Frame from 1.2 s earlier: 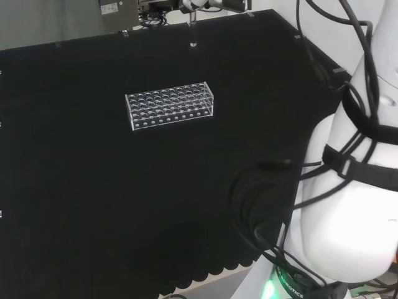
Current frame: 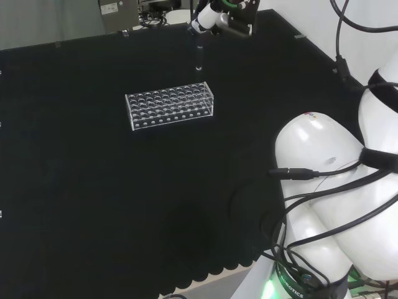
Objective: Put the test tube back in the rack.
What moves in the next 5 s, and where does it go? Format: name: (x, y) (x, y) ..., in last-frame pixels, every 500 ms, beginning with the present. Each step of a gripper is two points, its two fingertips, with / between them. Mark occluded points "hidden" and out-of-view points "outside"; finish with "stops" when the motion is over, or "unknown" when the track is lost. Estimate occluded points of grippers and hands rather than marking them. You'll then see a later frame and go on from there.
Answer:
clear glass test tube: (200, 45) (197, 51) (194, 56) (192, 60) (190, 63) (190, 66) (194, 70) (192, 74) (190, 75) (190, 76) (190, 78)
robot gripper: (195, 35)/(197, 29) (192, 40)/(194, 34) (189, 46)/(191, 39) (187, 50)/(189, 44) (185, 54)/(187, 47) (185, 57)/(187, 51) (188, 62)/(190, 56) (187, 66)/(188, 59) (184, 67)/(186, 60) (183, 68)/(186, 62) (184, 70)/(186, 64)

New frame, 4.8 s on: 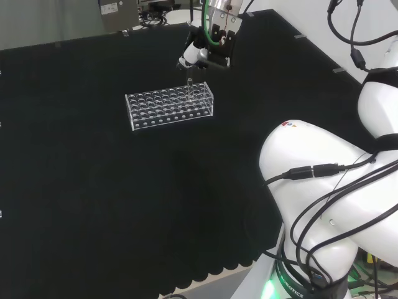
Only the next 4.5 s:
clear glass test tube: (190, 77) (191, 80) (192, 83) (192, 86) (192, 89) (192, 92) (192, 95) (192, 95) (184, 94) (184, 94)
robot gripper: (183, 69)/(186, 62) (185, 72)/(187, 65) (187, 75)/(189, 69) (187, 78)/(190, 71) (187, 80)/(190, 74) (187, 85)/(189, 79) (185, 89)/(188, 83) (184, 90)/(187, 83) (181, 87)/(180, 72) (180, 74)/(178, 57)

